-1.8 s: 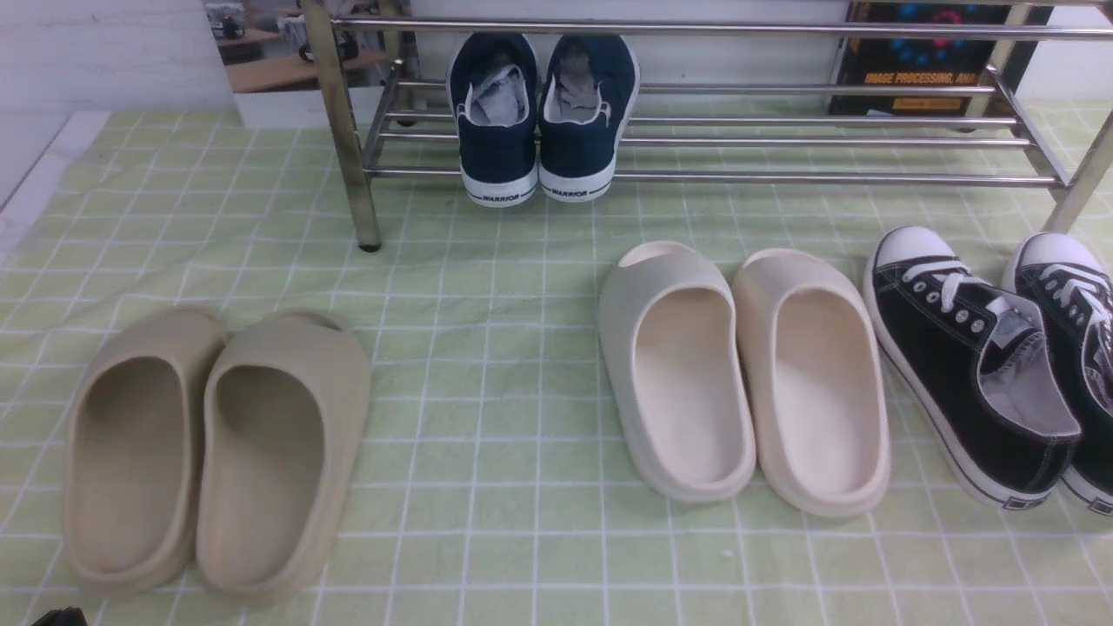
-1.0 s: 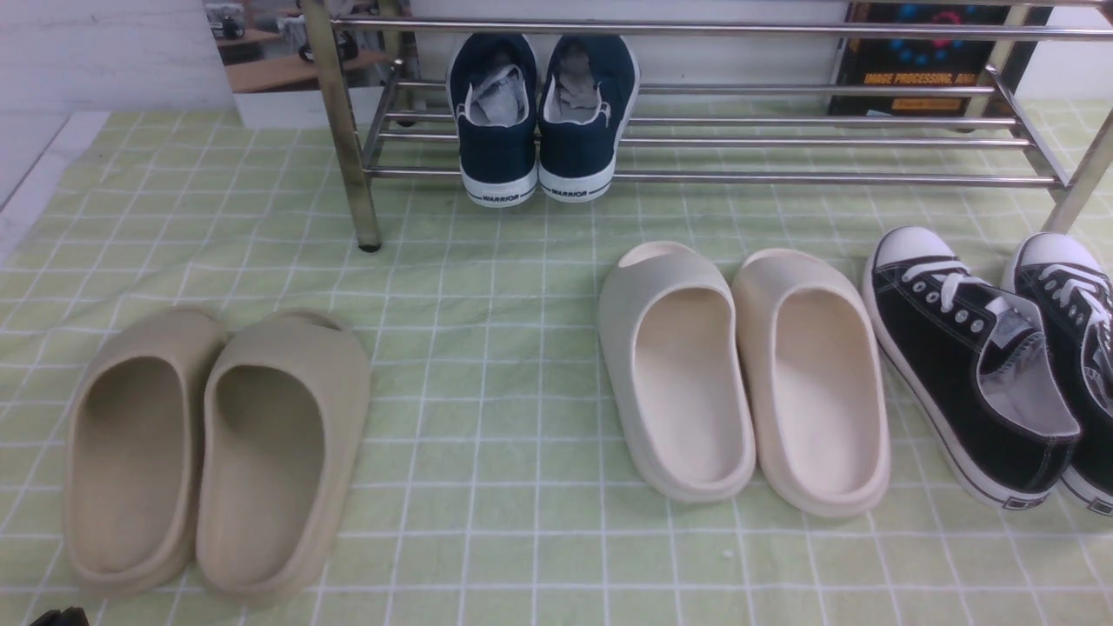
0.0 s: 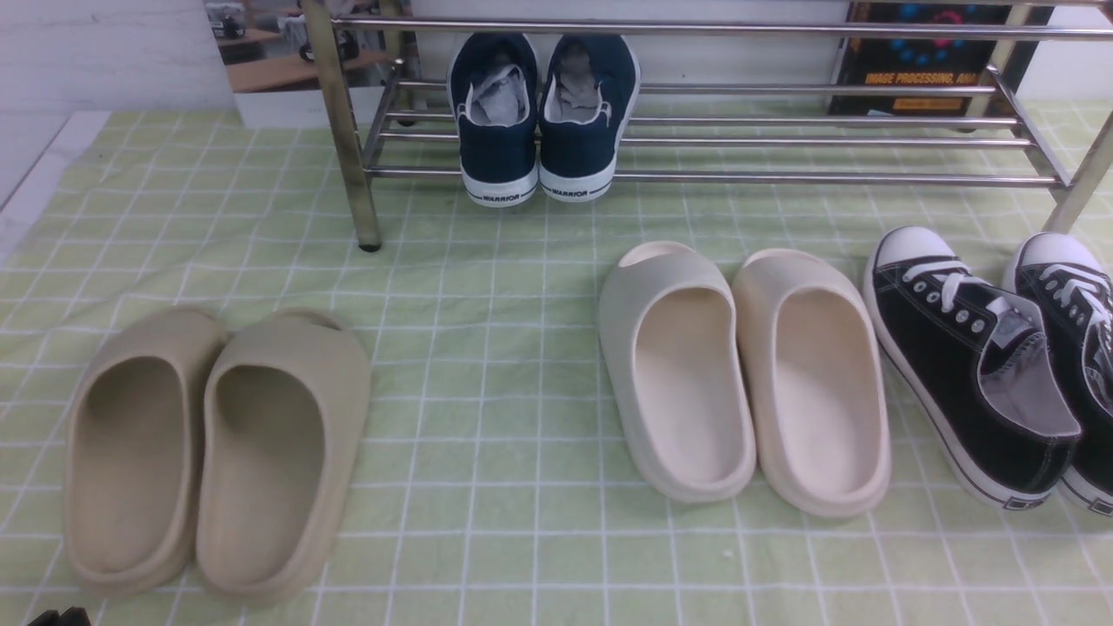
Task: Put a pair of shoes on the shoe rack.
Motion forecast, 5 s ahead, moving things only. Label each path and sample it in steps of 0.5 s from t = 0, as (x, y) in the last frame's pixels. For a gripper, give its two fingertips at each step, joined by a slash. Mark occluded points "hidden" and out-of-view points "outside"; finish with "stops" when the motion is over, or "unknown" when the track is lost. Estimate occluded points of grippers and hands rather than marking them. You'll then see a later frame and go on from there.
black canvas sneaker: (970, 367) (970, 367) (970, 367) (969, 365) (1017, 314) (961, 228) (885, 166) (839, 141) (834, 130) stops
robot's right gripper: outside (1103, 395)/(1105, 394) (979, 430)/(1038, 412) (976, 450)/(990, 445) (1018, 370)/(1022, 369) (971, 261)/(975, 260) (886, 212)/(888, 211) (833, 181)/(835, 180) (827, 170)/(829, 168) (828, 161)/(842, 154) (865, 105)/(913, 82)

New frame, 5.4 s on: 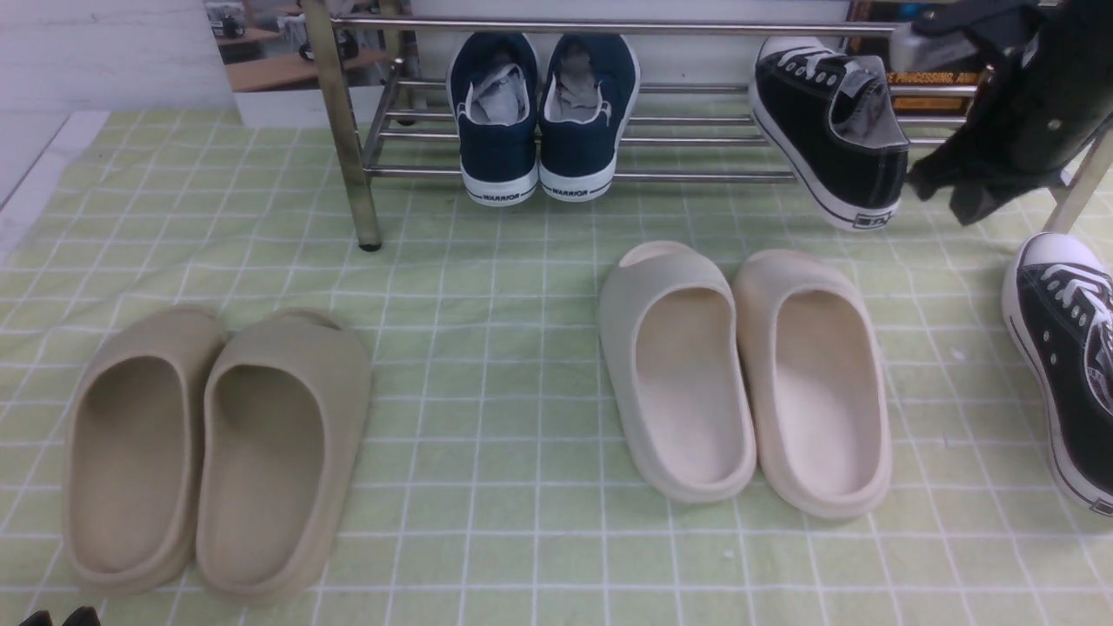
black canvas sneaker: (1078, 369) (1078, 369) (1078, 369) (1081, 369) (1093, 368) (1105, 367) (1088, 302) (1065, 227) (1026, 182) (971, 144) (941, 121)
robot's right gripper: (954, 210)/(954, 210) (875, 215)/(875, 215) (890, 221)/(912, 216) (1044, 318)/outside (1076, 403)/outside (1077, 444)/(1081, 444) (1079, 356)/(1083, 356) (1076, 266)/(1080, 265) (1038, 222)/(1041, 221) (963, 188)/(966, 187) (924, 166)/(927, 164)

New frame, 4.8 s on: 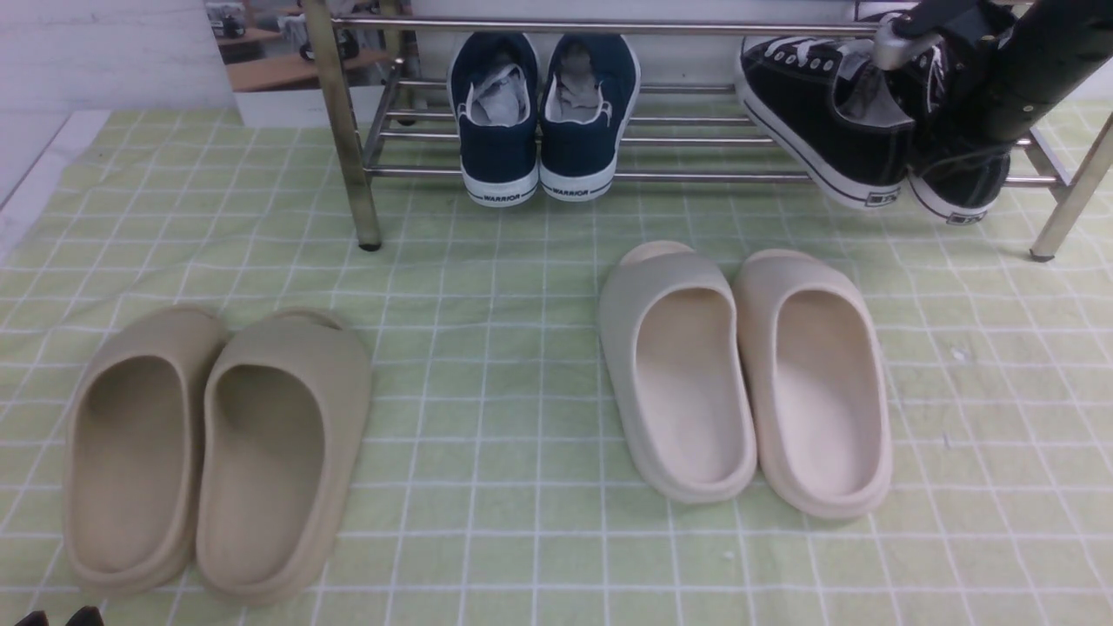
black canvas sneaker: (943, 122) (937, 120) (920, 132) (916, 122) (916, 123) (916, 123) (920, 116) (917, 115) (911, 130) stops
robot's right gripper: (927, 168)/(929, 167) (916, 170)/(919, 169) (890, 180)/(892, 178) (892, 166)/(904, 158) (929, 119)/(982, 94) (951, 211)/(951, 210) (952, 218)/(952, 218) (929, 212)/(941, 210) (1005, 90)/(1052, 77) outside outside

